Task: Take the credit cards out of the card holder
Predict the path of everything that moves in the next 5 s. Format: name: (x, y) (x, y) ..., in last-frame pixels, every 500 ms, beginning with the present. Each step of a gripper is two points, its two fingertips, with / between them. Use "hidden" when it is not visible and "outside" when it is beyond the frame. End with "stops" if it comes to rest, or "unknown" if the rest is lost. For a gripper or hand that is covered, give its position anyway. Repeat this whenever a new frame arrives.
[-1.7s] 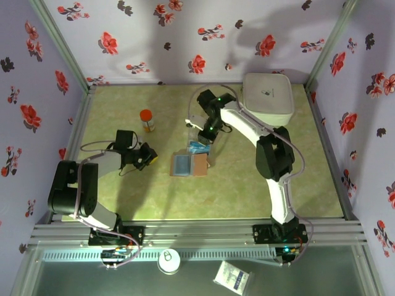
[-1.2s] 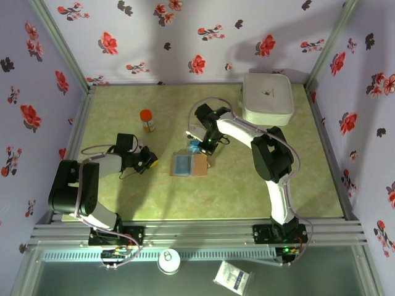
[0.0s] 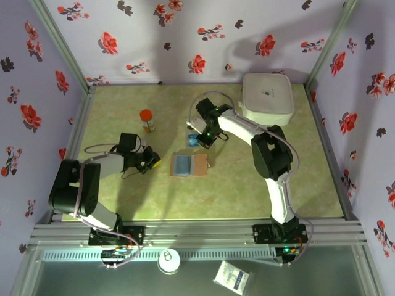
robot's left gripper: (161, 161)/(161, 160) (171, 161)/(171, 161) (174, 165)/(174, 165) (173, 165)/(173, 165) (173, 165)/(173, 165) (173, 165)/(173, 165) (171, 161)/(171, 161) (176, 156)/(179, 154) (182, 161)/(186, 158) stops
robot's right gripper: (203, 145)/(203, 144) (192, 149)/(193, 148) (187, 157)/(190, 157) (181, 161)/(184, 161) (184, 164)/(188, 165) (187, 165)/(191, 166) (191, 165)/(194, 166) (192, 165)/(194, 166) stops

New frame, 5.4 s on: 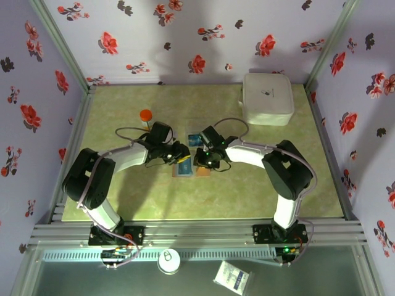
robot's left gripper: (187, 157)/(190, 155) (198, 157)/(200, 156) (203, 163)/(205, 162) (202, 165)/(204, 165) (202, 165)/(204, 165) (202, 165)/(204, 165) (203, 165)/(204, 164) (203, 164)/(204, 164) (199, 163)/(200, 163) (197, 159)/(197, 159) (196, 159)/(197, 159)
robot's right gripper: (197, 164)/(200, 165) (211, 164)/(215, 165) (216, 165)/(220, 165) (217, 162)/(222, 163) (217, 161)/(223, 163) (213, 164)/(218, 166) (212, 165)/(214, 166) (212, 164)/(213, 165) (206, 160)/(207, 161) (201, 152)/(202, 153) (200, 151)/(200, 151)

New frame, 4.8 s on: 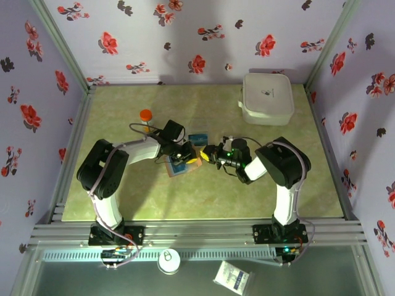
brown card holder: (183, 163) (186, 164) (188, 165) (192, 165) stops
blue credit card: (177, 163) (180, 163) (182, 163) (186, 163) stops
robot's left gripper: (196, 160)/(197, 159) (196, 159)/(197, 158) (197, 153)/(198, 153) (187, 159)/(188, 158) (182, 158)/(183, 157) (180, 162)/(182, 161) stops
robot's right gripper: (200, 151)/(200, 151) (204, 157)/(204, 157) (211, 165)/(212, 166) (214, 167)/(215, 168) (220, 166)/(223, 167) (219, 162)/(219, 163) (222, 164)/(222, 164) (221, 162)/(222, 162) (225, 157)/(228, 158) (201, 156)/(204, 157) (189, 158)/(194, 160)

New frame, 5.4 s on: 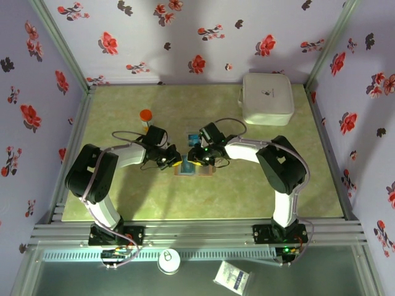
blue credit card: (188, 163) (189, 164) (190, 164) (190, 164) (190, 164) (189, 164) (189, 164) (189, 164) (189, 164) (195, 164) (200, 163)
robot's right gripper: (189, 160)/(194, 162) (191, 161)/(196, 162) (192, 159)/(197, 161) (194, 160)/(198, 162) (194, 160)/(198, 162) (193, 161)/(197, 163) (195, 162)/(199, 164) (194, 162)/(197, 163) (194, 162)/(196, 163) (196, 162)/(197, 162) (205, 161)/(206, 161)

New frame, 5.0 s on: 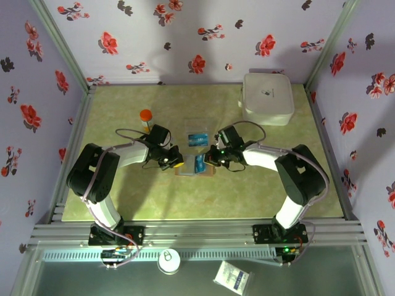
blue credit card: (200, 163) (206, 154) (209, 143) (204, 137) (200, 133) (199, 135) (197, 141) stops
robot's left gripper: (183, 163)/(183, 163) (183, 161)/(183, 161) (186, 157)/(186, 157) (186, 164)/(186, 164) (183, 163)/(183, 163) (181, 160)/(181, 160) (176, 159)/(176, 158) (175, 161)/(175, 160) (177, 159)/(177, 159) (180, 159)/(180, 159) (180, 162)/(180, 162)
robot's right gripper: (205, 161)/(206, 161) (208, 149)/(209, 149) (211, 140)/(211, 140) (203, 134)/(203, 134) (200, 132)/(200, 131) (199, 132)/(199, 132) (199, 136)/(199, 134) (200, 134)/(203, 132) (194, 149)/(197, 149) (190, 155)/(195, 156) (188, 158)/(194, 160)

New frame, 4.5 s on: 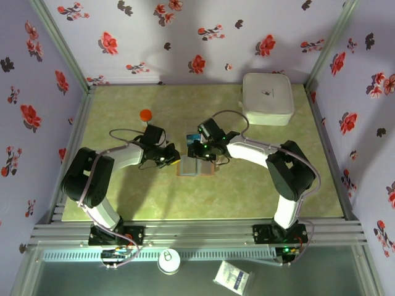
robot's left gripper: (180, 159)/(180, 159) (180, 162)/(180, 162) (179, 164)/(179, 164) (178, 164)/(178, 164) (178, 164)/(178, 164) (179, 159)/(180, 159) (184, 162)/(187, 160) (185, 163)/(187, 162) (187, 161)/(188, 160) (195, 157)/(196, 156) (203, 158)/(206, 156)
robot's right gripper: (189, 155)/(195, 156) (188, 158)/(194, 160) (188, 161)/(193, 163) (190, 162)/(195, 164) (192, 163)/(197, 164) (192, 163)/(196, 164) (192, 163)/(196, 164) (191, 162)/(196, 164) (193, 157)/(198, 159) (204, 156)/(209, 157) (211, 158)/(216, 160)

